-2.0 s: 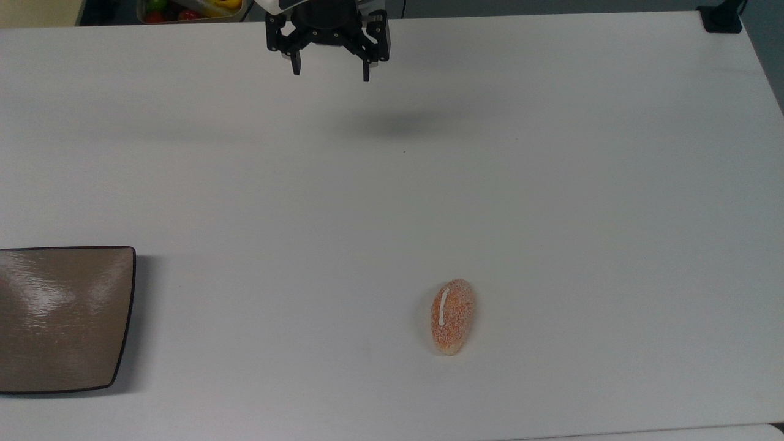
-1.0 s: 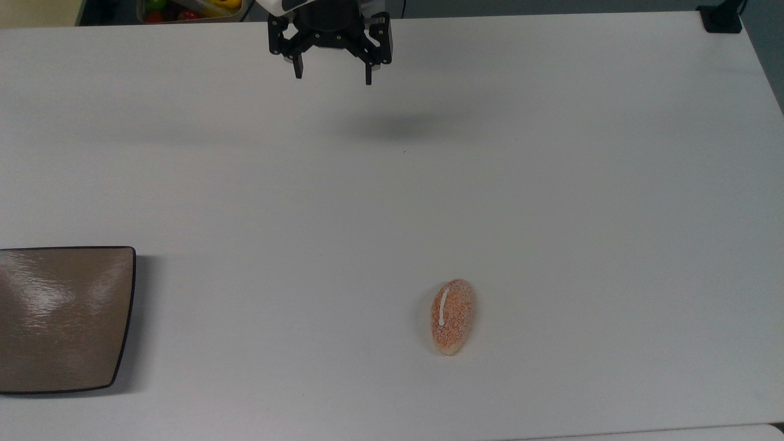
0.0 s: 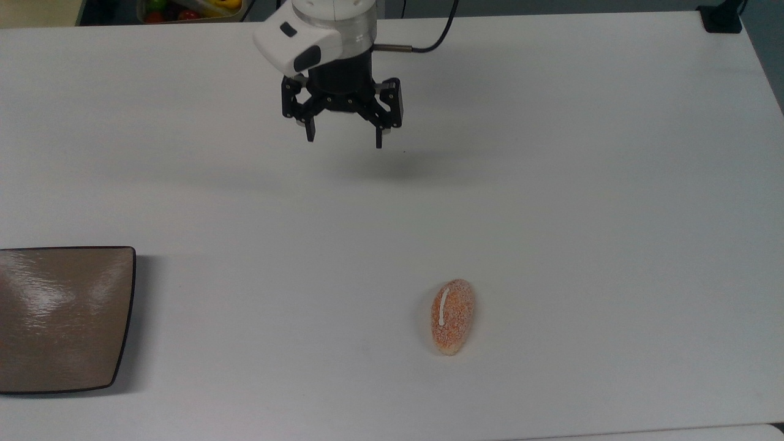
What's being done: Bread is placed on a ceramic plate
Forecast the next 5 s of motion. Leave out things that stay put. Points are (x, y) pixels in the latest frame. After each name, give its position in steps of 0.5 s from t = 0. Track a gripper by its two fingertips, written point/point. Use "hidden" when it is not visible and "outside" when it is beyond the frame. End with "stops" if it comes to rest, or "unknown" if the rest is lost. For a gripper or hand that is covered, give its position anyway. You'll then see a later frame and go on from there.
oval sesame bread roll: (452, 317) (452, 317) (452, 317) (452, 317) (452, 317) (452, 317) (453, 318) (446, 323) (375, 336) (230, 340) (124, 325)
gripper: (314, 139)/(376, 145) (379, 200)/(441, 210) (407, 239)/(469, 251) (420, 279)/(480, 293) (429, 294)/(487, 306) (429, 300)/(485, 311) (437, 310)/(468, 317) (437, 314)/(460, 319) (374, 324)/(398, 332) (216, 328)/(240, 340) (117, 309)/(137, 324)

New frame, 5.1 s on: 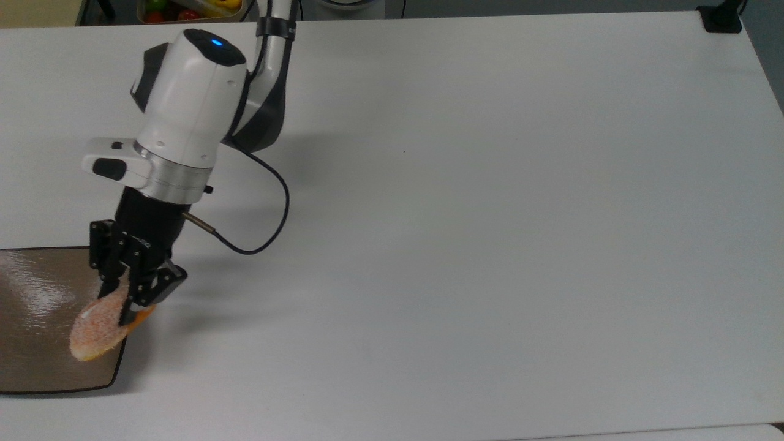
oval sesame bread roll: (110, 322) (64, 302) (68, 298) (69, 306) stops
gripper: (106, 306)/(126, 321) (57, 281)/(73, 298) (48, 269)/(73, 295) (50, 261)/(87, 299) (38, 253)/(77, 293) (88, 226)/(135, 264) (172, 149)/(231, 175) (230, 70)/(293, 89) (253, 19)/(319, 26) (264, 15)/(329, 16) (265, 35)/(329, 36)

